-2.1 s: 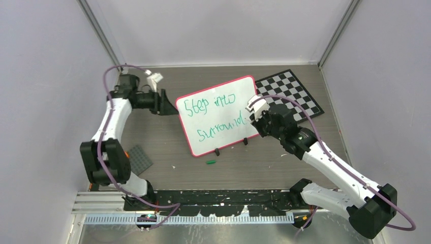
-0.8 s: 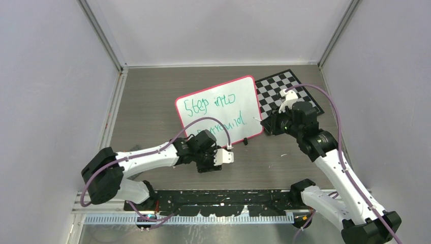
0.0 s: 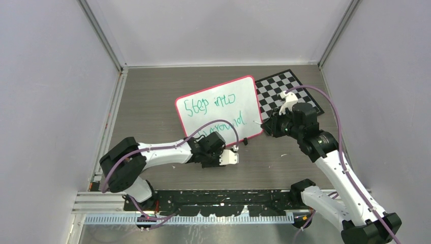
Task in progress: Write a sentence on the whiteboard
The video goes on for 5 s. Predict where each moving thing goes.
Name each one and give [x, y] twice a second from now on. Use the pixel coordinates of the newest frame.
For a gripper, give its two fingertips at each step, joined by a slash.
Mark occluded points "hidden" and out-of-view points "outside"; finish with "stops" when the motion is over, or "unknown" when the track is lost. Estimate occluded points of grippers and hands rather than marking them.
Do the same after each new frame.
white marker pen: [265, 125] [256, 127] [246, 129] [241, 130] [239, 129] [239, 130] [240, 130] [238, 131] hidden hidden hidden
robot's left gripper: [212, 159]/[212, 164] [214, 161]/[214, 162] [209, 132]/[209, 133] [214, 130]/[214, 131] [216, 132]/[216, 133] [218, 132]/[218, 133] [220, 132]/[220, 133] [223, 133]/[223, 134] [224, 133]/[224, 134] [223, 136]/[224, 137] [221, 132]/[221, 133]
robot's right gripper: [263, 125]/[264, 125] [261, 126]/[262, 126] [245, 129]/[246, 129] [239, 129]/[240, 129] [238, 130]/[239, 129] [238, 130]/[239, 129] [238, 129]/[239, 129] [237, 131]/[237, 130] [235, 132]/[235, 131] [232, 135]/[233, 134] [230, 131]/[231, 131]

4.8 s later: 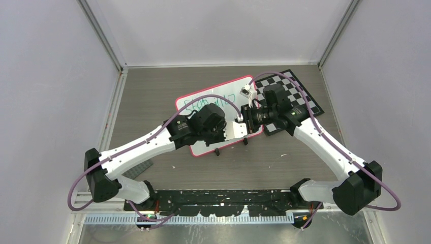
white marker pen: hidden hidden [227, 106] [225, 108] [224, 110] [223, 113] [217, 108] [157, 76] [150, 111] [155, 127] [156, 130]
green marker cap: hidden hidden [214, 107] [212, 108] [211, 111] [211, 115] [206, 111] hidden hidden hidden hidden
robot's left gripper: [222, 134]/[222, 135] [221, 122]/[222, 132] [205, 97]/[209, 110] [212, 108]/[214, 114] [213, 115]/[213, 116] [214, 118]/[215, 121] [207, 114]/[208, 117] [153, 88]/[156, 88] [148, 126]/[150, 126] [150, 138]/[152, 138] [146, 143]/[155, 143]
robot's right gripper: [230, 134]/[231, 133] [234, 121]/[235, 120] [228, 105]/[229, 105] [221, 108]/[221, 108] [220, 110]/[221, 110] [220, 116]/[221, 116] [223, 112]/[227, 107] [232, 96]/[240, 93] [235, 105]/[244, 101] [238, 109]/[248, 106] [239, 110]/[250, 107]

